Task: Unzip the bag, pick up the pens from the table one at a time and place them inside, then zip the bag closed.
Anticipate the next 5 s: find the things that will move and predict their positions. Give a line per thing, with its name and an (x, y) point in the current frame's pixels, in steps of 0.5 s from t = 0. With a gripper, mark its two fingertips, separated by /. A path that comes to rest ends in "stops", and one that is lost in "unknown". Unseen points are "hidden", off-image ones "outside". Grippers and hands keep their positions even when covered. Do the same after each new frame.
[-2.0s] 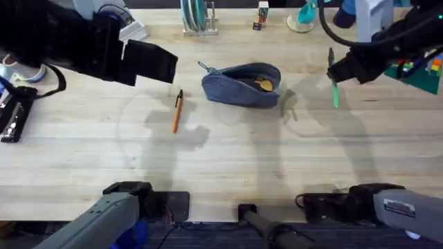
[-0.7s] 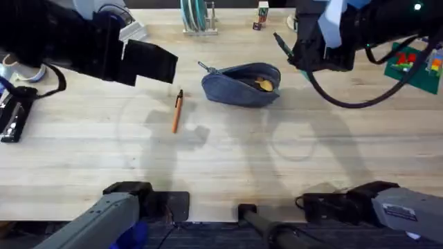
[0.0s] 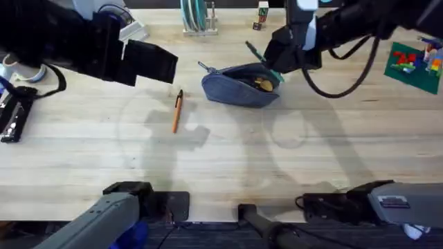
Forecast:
green pen: (265, 62) (255, 76) (251, 79) (248, 87) stops
robot's left gripper: (125, 62)/(168, 71) (125, 62)/(168, 72) (125, 63)/(168, 72) (125, 63)/(168, 73) (125, 63)/(168, 73) (125, 63)/(168, 73) (122, 69)/(165, 79) (105, 73)/(153, 78) (107, 75)/(154, 78) (136, 95)/(174, 97) (149, 102)/(182, 103)
robot's right gripper: (263, 61)/(263, 61) (253, 76)/(253, 76) (253, 83)/(250, 72) (255, 93)/(248, 62) (254, 85)/(253, 52) (265, 69)/(275, 31) (282, 67)/(302, 30) (297, 89)/(325, 62) (297, 91)/(326, 66) stops

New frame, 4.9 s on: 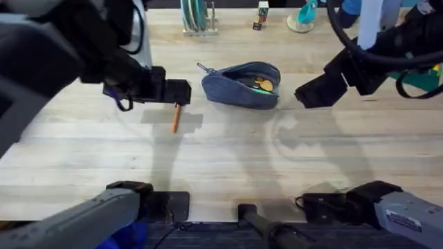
orange pen: (177, 111) (177, 111) (177, 111) (177, 111) (180, 111) (179, 109) (173, 95) (166, 81) (184, 61) (218, 37) (236, 51)
robot's left gripper: (145, 100)/(179, 101) (160, 98)/(191, 99) (163, 108)/(192, 110) (165, 112)/(191, 113) (180, 112)/(180, 112) (180, 111)/(180, 111) (174, 101)/(174, 101) (166, 86)/(166, 86) (173, 66)/(173, 66) (213, 42)/(213, 42) (248, 47)/(248, 47)

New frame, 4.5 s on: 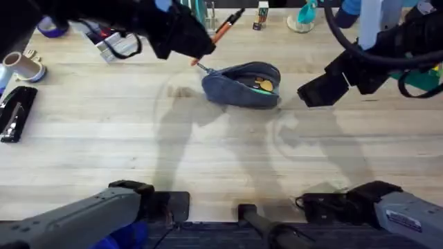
orange pen: (218, 37) (236, 51) (254, 66) (256, 72) (254, 81) (254, 91) stops
robot's left gripper: (213, 42)/(213, 42) (248, 47)/(248, 47) (255, 63)/(255, 63) (251, 76)/(251, 76) (248, 71)/(250, 83) (247, 65)/(252, 90) (241, 44)/(252, 70) (218, 38)/(239, 64) (196, 35)/(225, 60) (156, 46)/(193, 65) (133, 82)/(170, 91)
robot's right gripper: (301, 90)/(331, 64) (301, 90)/(331, 64) (301, 90)/(331, 64) (301, 90)/(331, 64) (299, 90)/(329, 65) (297, 90)/(326, 67) (297, 89)/(326, 65) (296, 87)/(325, 63) (296, 83)/(327, 62) (297, 69)/(332, 51) (285, 54)/(320, 35)

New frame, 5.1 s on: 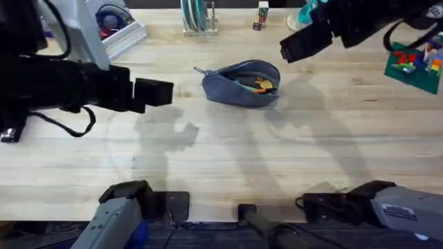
robot's left gripper: (129, 82)/(166, 89) (134, 72)/(168, 81) (138, 66)/(160, 78) (144, 57)/(160, 76) (155, 65)/(168, 84) (162, 69)/(175, 89) stops
robot's right gripper: (285, 51)/(320, 31) (286, 50)/(321, 29) (286, 51)/(321, 29) (286, 50)/(321, 29) (286, 50)/(321, 29) (286, 51)/(321, 29) (287, 53)/(321, 32) (283, 53)/(317, 32) (257, 54)/(290, 28) (229, 59)/(257, 32) (209, 63)/(234, 36)

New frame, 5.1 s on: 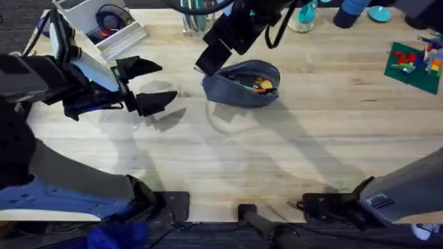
robot's right gripper: (208, 64)/(232, 37) (203, 68)/(224, 43) (202, 78)/(220, 53) (203, 83)/(218, 59) (204, 83)/(215, 64) (207, 75)/(211, 70) (208, 73)/(208, 73) (208, 72)/(208, 72) (207, 67)/(207, 67) stops

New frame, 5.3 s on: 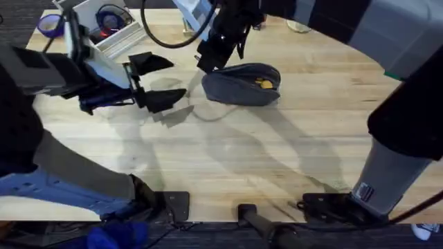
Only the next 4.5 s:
robot's left gripper: (173, 65)/(183, 86) (191, 67)/(198, 88) (202, 68)/(208, 88) (207, 72)/(210, 84) (208, 78)/(208, 78) stops
robot's right gripper: (207, 67)/(207, 67) (207, 67)/(207, 67) (207, 67)/(207, 67) (207, 67)/(207, 67) (207, 68)/(207, 68) (212, 72)/(212, 72) (227, 71)/(227, 71) (232, 68)/(232, 68) (239, 66)/(239, 66) (239, 63)/(240, 63)

